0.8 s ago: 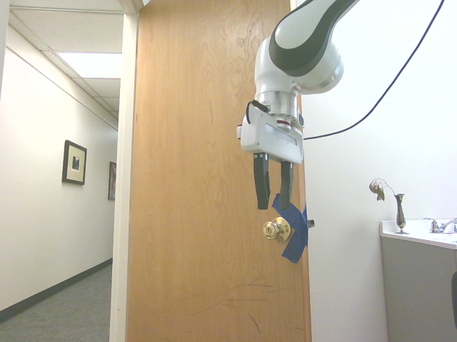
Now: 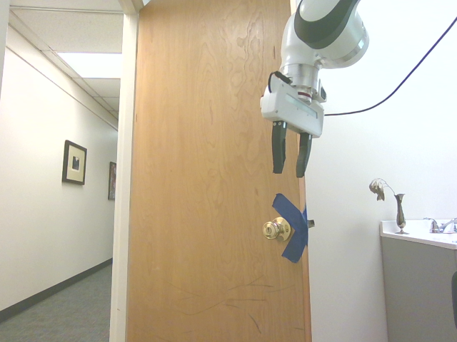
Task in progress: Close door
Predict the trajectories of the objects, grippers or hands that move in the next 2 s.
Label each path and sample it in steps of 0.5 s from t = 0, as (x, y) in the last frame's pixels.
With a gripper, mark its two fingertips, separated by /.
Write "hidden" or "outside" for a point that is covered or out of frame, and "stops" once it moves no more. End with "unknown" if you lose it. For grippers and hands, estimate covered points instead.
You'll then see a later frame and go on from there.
wooden door: (217, 175) (217, 175) (217, 175) (204, 175) (184, 175)
robot gripper: (278, 172)/(300, 177) (308, 181)/(331, 186) (323, 186)/(347, 191) (282, 191)/(307, 199) (228, 199)/(253, 212)

